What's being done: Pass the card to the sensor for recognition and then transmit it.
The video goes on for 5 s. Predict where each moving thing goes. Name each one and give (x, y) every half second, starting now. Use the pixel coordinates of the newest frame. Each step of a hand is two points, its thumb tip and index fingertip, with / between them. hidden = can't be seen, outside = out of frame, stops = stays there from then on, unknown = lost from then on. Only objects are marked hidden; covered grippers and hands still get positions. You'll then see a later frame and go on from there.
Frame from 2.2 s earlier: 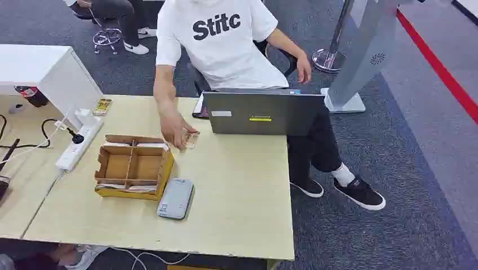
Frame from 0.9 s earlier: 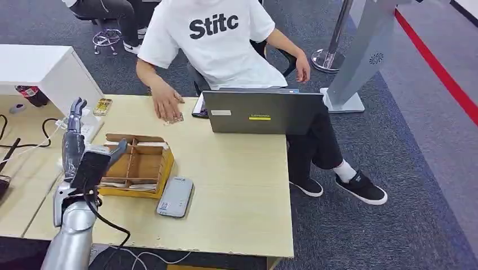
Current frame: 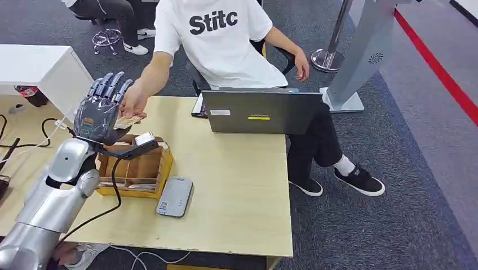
pale printed card: (128, 122) (125, 115) (120, 109) (166, 134) (180, 153) (188, 170) (192, 182) (190, 187) (183, 173) (172, 150) (161, 126)
yellow cardboard box with dividers: (134, 166) (134, 166) (134, 166) (134, 166) (134, 161) (133, 154) stops
five-fingered robot hand: (129, 127)/(131, 81) (126, 119)/(128, 101) (125, 112)/(128, 105) (168, 136)/(172, 129) (181, 156)/(186, 148) (189, 174)/(194, 166) (192, 186)/(198, 179) (190, 191)/(197, 183) (182, 178)/(188, 169) (170, 155)/(173, 146) (158, 131)/(158, 122)
human hand on the left: (125, 114)/(133, 119) (125, 111)/(134, 114) (169, 109)/(162, 115) (160, 117)/(151, 122) (139, 121)/(125, 124) (135, 121)/(123, 125) (135, 121)/(124, 126) (134, 121)/(125, 127) (140, 121)/(134, 128) (149, 121)/(149, 129) (159, 120)/(164, 131)
bystander's hand: outside (102, 5)/(103, 10) (92, 29)/(90, 35) (98, 30)/(96, 36) (101, 30)/(99, 35) stops

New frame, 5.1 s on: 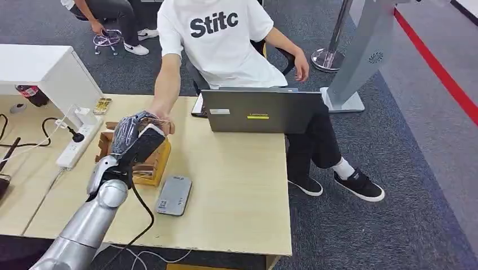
pale printed card: (158, 122) (170, 120) (182, 119) (188, 118) (187, 118) (188, 118) (194, 123) (198, 125) stops
five-fingered robot hand: (155, 127)/(155, 117) (153, 137)/(146, 115) (151, 147)/(137, 112) (144, 170)/(134, 127) (129, 193)/(133, 152) (122, 189)/(126, 149) (125, 185)/(128, 145) (134, 183)/(137, 145) (142, 180)/(146, 153) (142, 173)/(147, 162) (140, 168)/(143, 157)
human hand on the left: (161, 120)/(167, 131) (173, 119)/(175, 129) (184, 118)/(182, 126) (190, 118)/(187, 126) (189, 118)/(187, 128) (193, 117)/(188, 128) (200, 122)/(194, 130) (202, 123)/(197, 132) (192, 117)/(190, 127) (169, 110)/(162, 117) (146, 113)/(124, 115)

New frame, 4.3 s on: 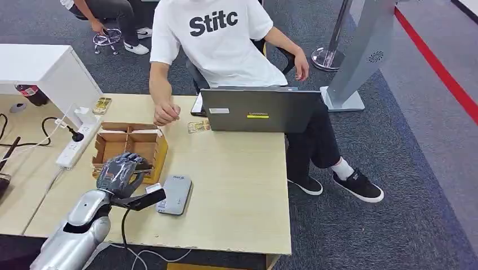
yellow printed card: hidden hidden hidden hidden hidden hidden hidden hidden hidden (131, 175) (137, 162)
five-fingered robot hand: (143, 175)/(148, 164) (141, 170)/(145, 159) (139, 166)/(141, 154) (142, 184)/(148, 155) (138, 194)/(147, 156) (122, 194)/(134, 157) (124, 190)/(135, 154) (129, 191)/(140, 155) (131, 188)/(139, 160) (130, 181)/(135, 166) (128, 172)/(126, 157)
human hand on the left: (178, 109)/(177, 118) (155, 112)/(139, 116) (131, 114)/(101, 114) (125, 121)/(104, 127) (129, 125)/(115, 133) (149, 126)/(137, 129) (146, 129)/(137, 131) (145, 130)/(136, 132) (146, 130)/(136, 132) (146, 130)/(137, 132) (149, 127)/(141, 130)

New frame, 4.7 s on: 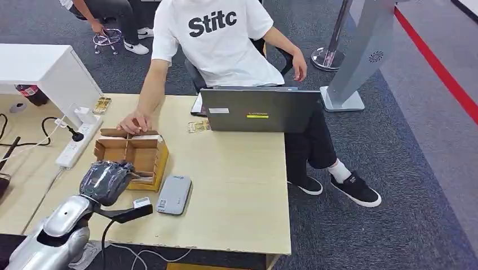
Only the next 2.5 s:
yellow printed card: (131, 175) (141, 154) (151, 133) (161, 113) (196, 124) (200, 127)
five-fingered robot hand: (130, 178)/(133, 169) (127, 168)/(121, 149) (124, 158)/(110, 129) (122, 148)/(98, 110) (68, 188)/(32, 172) outside
human hand on the left: (146, 130)/(137, 132) (151, 126)/(144, 129) (156, 121)/(151, 126) (161, 117)/(158, 122) (192, 121)/(193, 128) (153, 126)/(144, 136)

